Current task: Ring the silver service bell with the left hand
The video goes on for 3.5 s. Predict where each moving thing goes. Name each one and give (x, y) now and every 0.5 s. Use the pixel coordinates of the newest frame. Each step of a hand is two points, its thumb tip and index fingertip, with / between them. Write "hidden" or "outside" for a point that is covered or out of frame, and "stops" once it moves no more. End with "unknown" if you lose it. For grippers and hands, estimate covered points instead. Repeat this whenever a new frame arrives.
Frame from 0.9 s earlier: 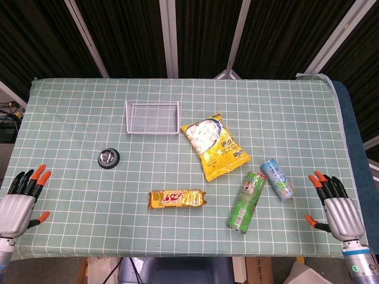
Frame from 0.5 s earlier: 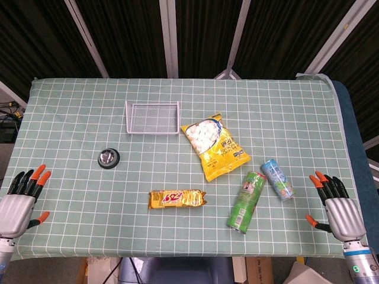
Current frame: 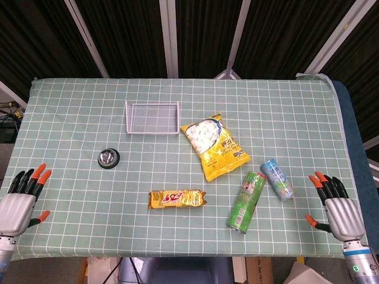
left robot hand: (49, 212)/(50, 172) (61, 197)/(66, 164) (84, 180)/(94, 152) (99, 175)/(110, 149) (96, 178)/(105, 151) (97, 177)/(105, 151) (94, 177)/(100, 143) (65, 200)/(66, 159)

